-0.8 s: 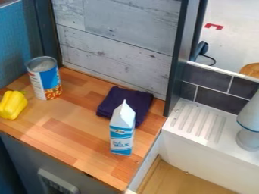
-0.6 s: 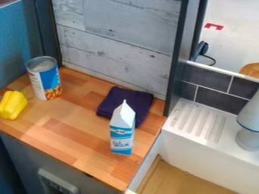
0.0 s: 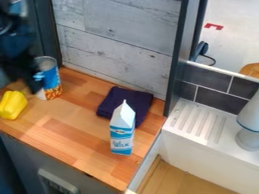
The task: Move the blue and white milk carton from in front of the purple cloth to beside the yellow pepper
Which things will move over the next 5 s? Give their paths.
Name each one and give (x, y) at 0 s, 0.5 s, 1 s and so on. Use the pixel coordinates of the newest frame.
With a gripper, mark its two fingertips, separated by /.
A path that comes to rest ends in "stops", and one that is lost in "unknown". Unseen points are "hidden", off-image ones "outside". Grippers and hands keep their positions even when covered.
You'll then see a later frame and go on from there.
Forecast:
blue and white milk carton: (122, 130) (122, 130) (122, 130) (122, 130) (122, 130) (121, 130) (121, 130) (98, 120) (74, 111) (51, 102) (36, 103)
black robot gripper: (12, 81)/(35, 94) (63, 85)/(87, 95) (79, 96)/(107, 106) (95, 108)/(126, 117) (100, 116)/(132, 124) (104, 123)/(134, 131) (107, 124)/(133, 131) (83, 114)/(107, 121) (58, 104)/(81, 112) (34, 93)/(55, 102) (19, 94)/(38, 103)

